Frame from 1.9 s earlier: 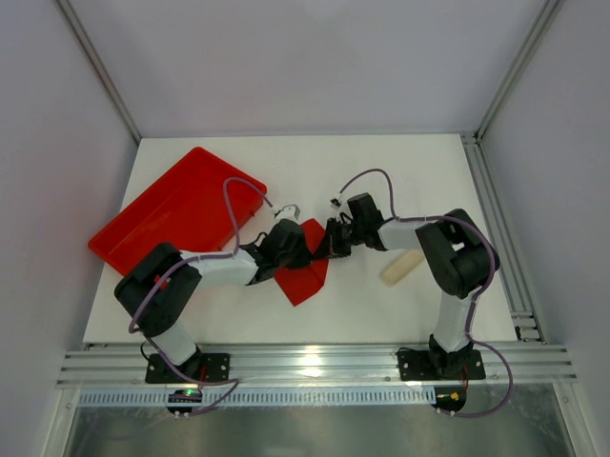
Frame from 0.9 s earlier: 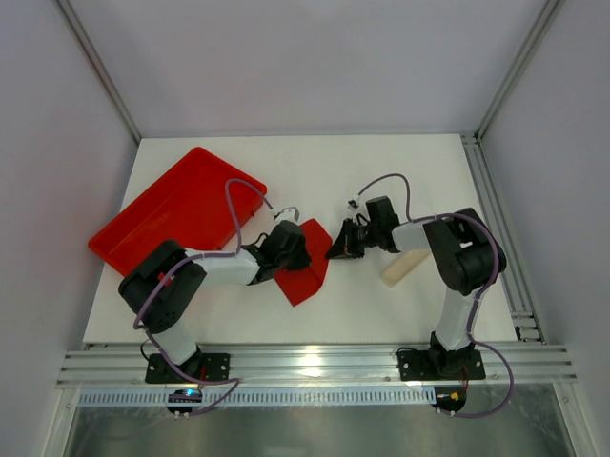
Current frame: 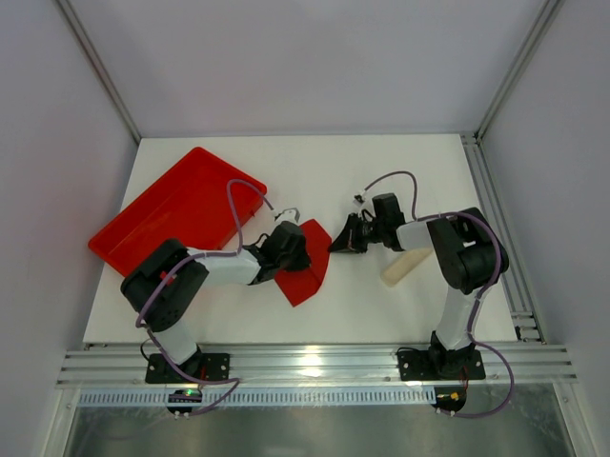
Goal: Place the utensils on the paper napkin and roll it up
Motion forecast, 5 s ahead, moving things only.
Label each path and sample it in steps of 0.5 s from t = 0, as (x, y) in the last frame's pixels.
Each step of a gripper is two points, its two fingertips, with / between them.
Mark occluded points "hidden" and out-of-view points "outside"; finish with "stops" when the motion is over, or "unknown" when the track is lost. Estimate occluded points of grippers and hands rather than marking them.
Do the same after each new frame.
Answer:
robot's right gripper: (329, 249)/(329, 249) (328, 248)/(328, 248) (331, 241)/(331, 241) (331, 246)/(331, 246) (326, 239)/(326, 239) (327, 237)/(327, 237) (322, 251)/(322, 251) (320, 267)/(320, 267) (321, 268)/(321, 268) (318, 270)/(318, 270) (320, 279)/(320, 279)

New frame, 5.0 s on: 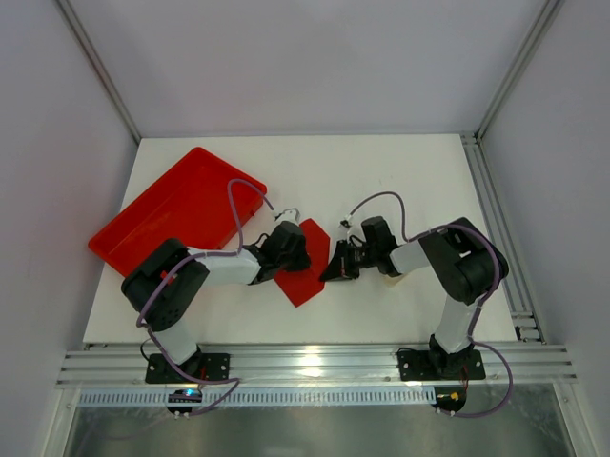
robot's left gripper: (309, 261)/(309, 261) (310, 261)/(310, 261) (309, 261)/(309, 261) (309, 261)/(309, 261) (309, 261)/(309, 261) (308, 259)/(308, 259) (302, 266)/(302, 266) (298, 272)/(298, 272) (302, 266)/(302, 266) stops
robot's right gripper: (320, 279)/(320, 279) (322, 285)/(322, 285) (329, 294)/(329, 294) (318, 269)/(318, 269) (319, 275)/(319, 275) stops

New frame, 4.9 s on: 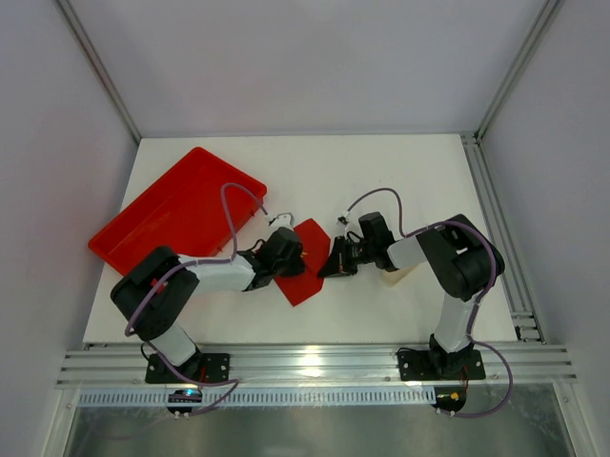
robot's left gripper: (303, 265)/(303, 265) (303, 260)/(303, 260) (297, 262)/(297, 262) (292, 265)/(292, 265) (292, 260)/(292, 260) (292, 258)/(292, 258) (294, 259)/(294, 259) (313, 252)/(313, 252) (311, 256)/(311, 256) stops
robot's right gripper: (318, 275)/(318, 275) (318, 275)/(318, 275) (318, 275)/(318, 275) (318, 275)/(318, 275) (318, 275)/(318, 275) (318, 275)/(318, 275) (318, 275)/(318, 275) (318, 275)/(318, 275) (319, 275)/(319, 275) (321, 259)/(321, 259) (316, 193)/(321, 193)

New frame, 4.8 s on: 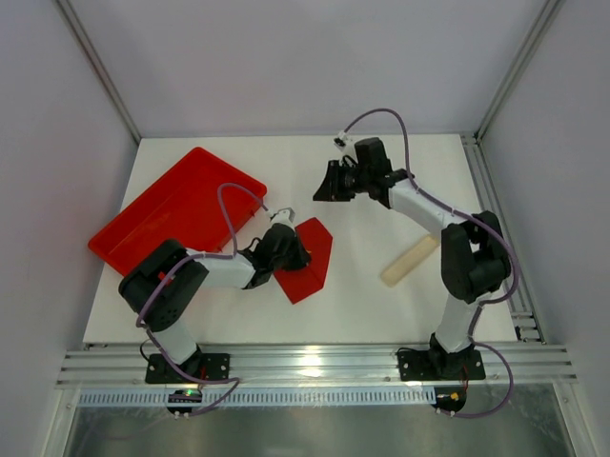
robot's left gripper: (310, 257)/(310, 257) (308, 259)/(308, 259) (308, 260)/(308, 260) (308, 260)/(308, 260) (308, 260)/(308, 260) (308, 259)/(308, 259) (314, 250)/(314, 250) (316, 238)/(316, 238) (312, 250)/(312, 250) (303, 251)/(303, 251) (298, 261)/(298, 261)
robot's right gripper: (314, 200)/(318, 200) (324, 214)/(329, 214) (326, 239)/(335, 239) (330, 246)/(337, 246) (318, 259)/(318, 259) (320, 273)/(320, 273) stops

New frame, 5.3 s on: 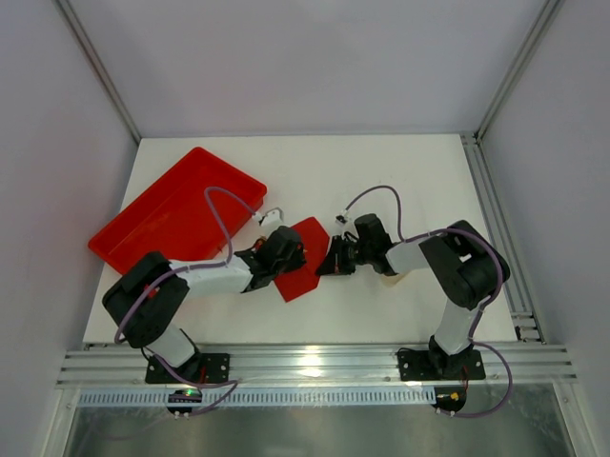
robot's left gripper: (303, 255)/(303, 255) (319, 241)/(319, 241) (316, 249)/(316, 249) stops
robot's right gripper: (317, 273)/(317, 273) (317, 273)/(317, 273) (316, 273)/(316, 273) (316, 273)/(316, 273) (316, 273)/(316, 273) (316, 273)/(316, 273) (316, 273)/(316, 273) (316, 273)/(316, 273) (316, 273)/(316, 273) (320, 269)/(320, 269) (336, 216)/(337, 216)

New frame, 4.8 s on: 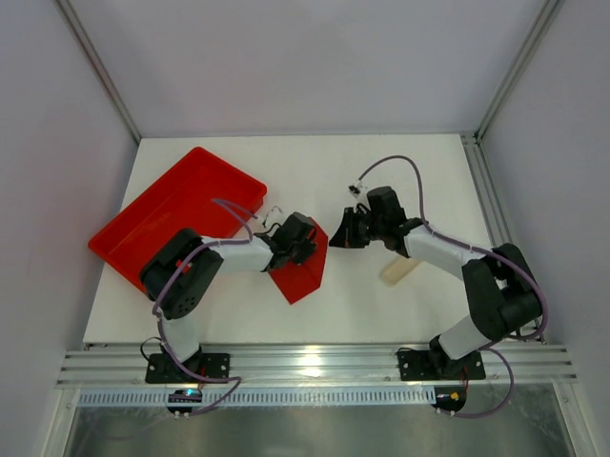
robot's right gripper: (331, 244)/(331, 244) (324, 210)/(326, 210) (314, 213)/(320, 213) (308, 227)/(313, 226) (303, 229)/(307, 229) (308, 231)/(313, 233) (314, 233)/(320, 235) (313, 232)/(320, 234) (305, 221)/(310, 223) (305, 222)/(308, 223) (306, 227)/(306, 227)

